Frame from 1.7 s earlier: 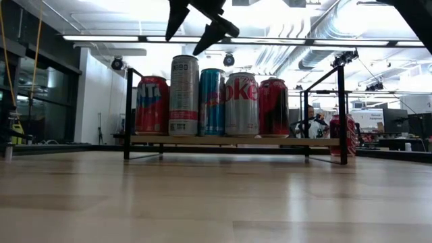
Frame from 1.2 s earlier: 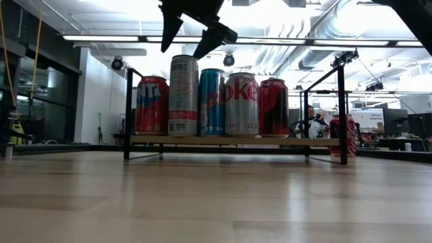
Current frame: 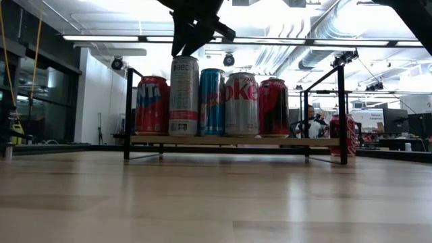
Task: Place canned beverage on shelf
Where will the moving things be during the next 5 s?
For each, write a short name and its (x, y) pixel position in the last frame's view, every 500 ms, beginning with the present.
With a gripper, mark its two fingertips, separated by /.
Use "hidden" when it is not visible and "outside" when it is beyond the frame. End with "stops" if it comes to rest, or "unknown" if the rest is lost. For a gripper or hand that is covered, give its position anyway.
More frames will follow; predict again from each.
robot's right gripper: (177, 58)/(183, 60) (177, 59)/(177, 59) (179, 28)/(184, 32) (174, 28)/(197, 49) (171, 45)/(197, 60) (170, 56)/(196, 66) (176, 61)/(200, 68) (165, 55)/(189, 63) (169, 42)/(190, 52) (173, 46)/(197, 57) (177, 58)/(201, 66)

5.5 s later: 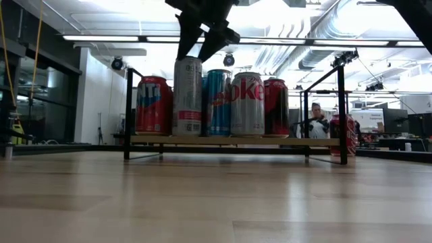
tall white Celsius can: (187, 97) (185, 97) (186, 97) (186, 97) (186, 97) (186, 97) (185, 97) (183, 97) (185, 93) (187, 89) (190, 88)
robot's right gripper: (182, 60)/(197, 65) (184, 61)/(192, 63) (182, 40)/(188, 46) (168, 25)/(185, 45) (174, 44)/(192, 57) (171, 56)/(192, 67) (170, 71)/(192, 79) (176, 74)/(190, 79) (178, 67)/(188, 73) (187, 64)/(186, 70) (182, 62)/(191, 71)

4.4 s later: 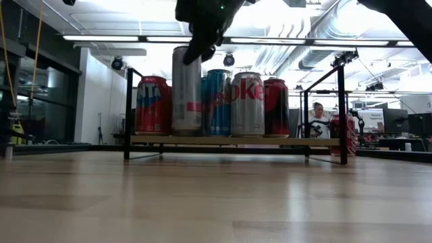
tall white Celsius can: (187, 90) (189, 88) (191, 87) (191, 85) (183, 79) (184, 85) (187, 94) stops
robot's right gripper: (186, 62)/(186, 70) (184, 63)/(189, 71) (179, 57)/(197, 65) (188, 63)/(209, 71) (175, 51)/(186, 61) (186, 60)/(180, 63) (191, 73)/(183, 74) (190, 73)/(182, 74) (190, 72)/(181, 74) (188, 62)/(178, 64) (176, 28)/(185, 47)

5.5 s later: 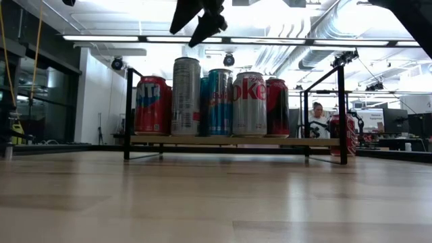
robot's right gripper: (174, 34)/(190, 46) (170, 57)/(187, 65) (177, 60)/(193, 65) (174, 66)/(193, 73) (176, 69)/(194, 75) (177, 69)/(186, 73) (183, 69)/(179, 72) (186, 73)/(181, 74) (186, 74)/(181, 74) (187, 76)/(181, 74) (179, 14)/(184, 30)

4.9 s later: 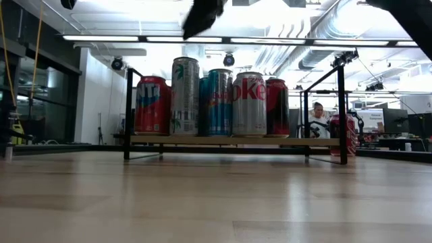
robot's right gripper: (184, 34)/(184, 42) (176, 20)/(203, 43) (168, 49)/(202, 65) (167, 58)/(201, 73) (171, 67)/(197, 77) (170, 69)/(191, 76) (176, 72)/(190, 78) (185, 78)/(195, 84) (189, 70)/(197, 76) (187, 67)/(196, 74) (193, 62)/(201, 69)

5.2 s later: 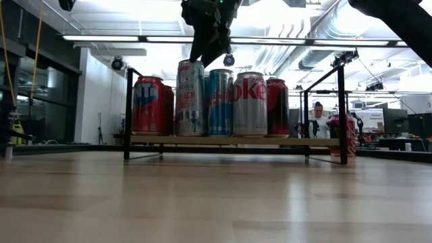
tall white Celsius can: (190, 98) (190, 98) (190, 98) (190, 98) (186, 98) (181, 97) stops
robot's left gripper: outside outside outside outside (92, 52)/(92, 52) (102, 95)/(102, 95) (119, 97)/(119, 97) (125, 107)/(125, 107) stops
robot's right gripper: (193, 61)/(201, 69) (200, 47)/(206, 56) (209, 55)/(209, 55) (210, 68)/(210, 68) (206, 67)/(206, 67) (199, 65)/(199, 65) (202, 69)/(202, 69) (216, 72)/(216, 72) (249, 75)/(249, 75) (290, 70)/(290, 70) (280, 83)/(280, 83)

